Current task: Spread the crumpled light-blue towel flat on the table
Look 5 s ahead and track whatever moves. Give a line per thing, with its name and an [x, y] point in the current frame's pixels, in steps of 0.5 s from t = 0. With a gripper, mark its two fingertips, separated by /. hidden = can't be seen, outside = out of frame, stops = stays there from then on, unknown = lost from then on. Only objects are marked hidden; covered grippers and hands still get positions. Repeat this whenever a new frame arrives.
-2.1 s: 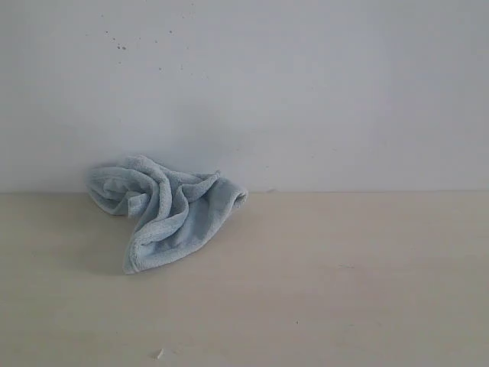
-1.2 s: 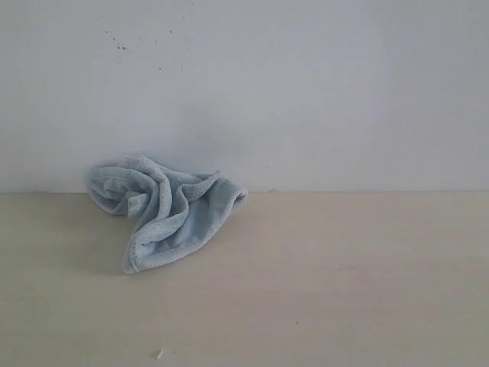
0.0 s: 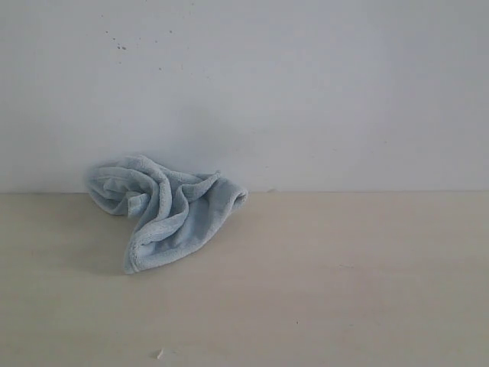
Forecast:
robot's right gripper: outside outside outside outside outside [368, 188]/[369, 188] [212, 207]/[243, 202] [299, 145]/[329, 150] [259, 122]/[276, 129] [251, 160]/[265, 165] [213, 203]/[227, 205]

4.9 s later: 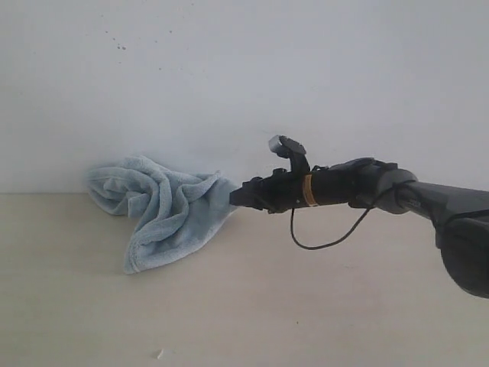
light-blue towel: [168, 209] [168, 209] [168, 209] [168, 209] [170, 211] [171, 212] [171, 212] [171, 212] [174, 213] [195, 218] [236, 235]
robot's right gripper: [225, 199]/[239, 201] [211, 218]/[231, 220] [212, 215]/[232, 217] [216, 206]/[221, 207] [235, 198]/[239, 199] [255, 204]/[259, 206] [209, 208]/[235, 208] [214, 219]/[240, 219] [217, 223]/[220, 223] [249, 207]/[251, 207] [291, 214]/[293, 214]

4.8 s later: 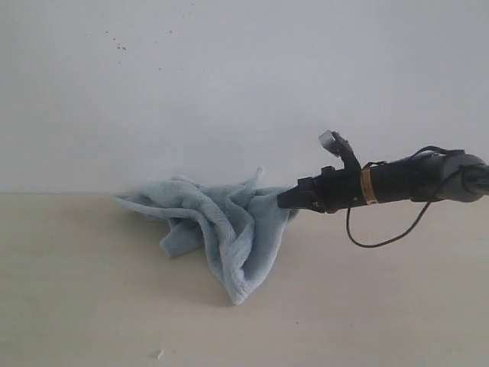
light-blue towel: [222, 225] [258, 251] [294, 278] [294, 278] [294, 278] [349, 228] [374, 209] [384, 210] [386, 211] [379, 212] [377, 213]
robot's right gripper: [274, 201]/[276, 201] [353, 288]/[365, 289] [354, 220]/[386, 225] [330, 243]/[359, 251] [334, 246]/[347, 250] [355, 138]/[357, 138] [473, 2]/[475, 3] outside [470, 0]/[472, 1] [460, 19]/[462, 20] [458, 20]/[460, 21]

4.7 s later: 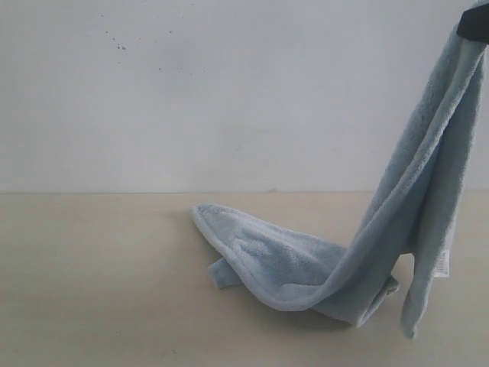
light-blue towel: [377, 213] [377, 213] [377, 213] [377, 213] [377, 213] [377, 213] [377, 213] [376, 213] [375, 213] [369, 213] [365, 213]
robot's left gripper: outside [54, 168]/[69, 162] [147, 208]/[170, 196] [178, 201]/[200, 194] [174, 207]/[196, 201] [195, 214]/[220, 210] [179, 210]/[204, 207] [186, 218]/[207, 215] [206, 211]/[208, 210] [171, 197]/[199, 194] [194, 195]/[222, 193]
robot's right gripper: [460, 19]/[462, 20] [458, 20]/[460, 21] [458, 20]/[460, 21] [456, 21]/[458, 22] [455, 24]/[457, 24] [455, 24]/[457, 24] [455, 24]/[457, 24] [452, 25]/[454, 25] [446, 26]/[448, 26] [427, 27]/[429, 28] [426, 27]/[428, 28]

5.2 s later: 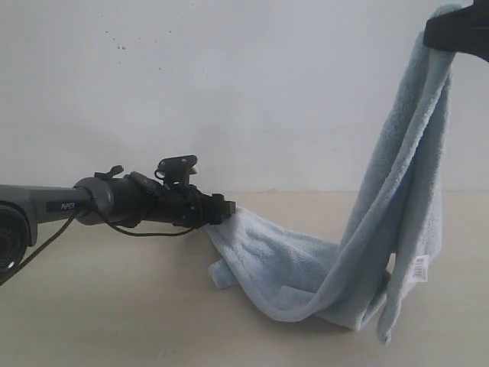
light-blue towel: [364, 213] [330, 221] [296, 229] [257, 248] [236, 301] hidden hidden [244, 361] [253, 339] [258, 330] [258, 330]
robot's left gripper: [200, 212]/[228, 211] [213, 218]/[215, 218] [164, 168]/[167, 169] [86, 91]/[90, 91] outside outside outside outside [1, 240]/[18, 243] outside/[15, 241] [4, 271]/[33, 271]
robot's right gripper: [426, 28]/[428, 28] [425, 28]/[427, 28] [428, 24]/[431, 25] [421, 134]/[424, 134] outside outside outside outside [461, 205]/[471, 201] [459, 166]/[461, 165] [375, 249]/[375, 248]

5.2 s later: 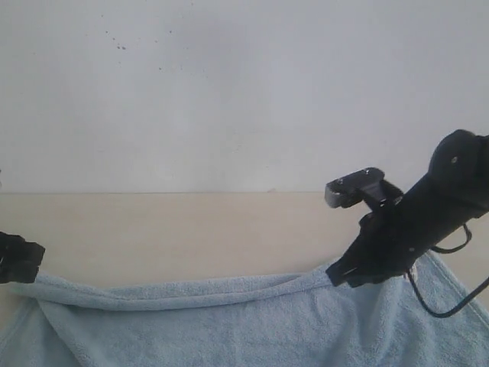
robot's left gripper: [4, 275]/[37, 276] [20, 289]/[29, 289] [32, 309]/[35, 309] [62, 290]/[65, 290] [89, 269]/[91, 270] [57, 228]/[80, 247] [55, 262]/[73, 286] [65, 276]/[79, 299] [74, 291]/[76, 293] [81, 243]/[83, 245] [59, 259]/[73, 279]
robot's right gripper: [347, 280]/[348, 280] [324, 306]/[325, 306] [322, 304]/[322, 304] [320, 305]/[320, 304] [317, 309]/[317, 309] [313, 308]/[313, 308] [303, 305]/[303, 305] [301, 304]/[301, 303] [299, 302]/[300, 302] stops

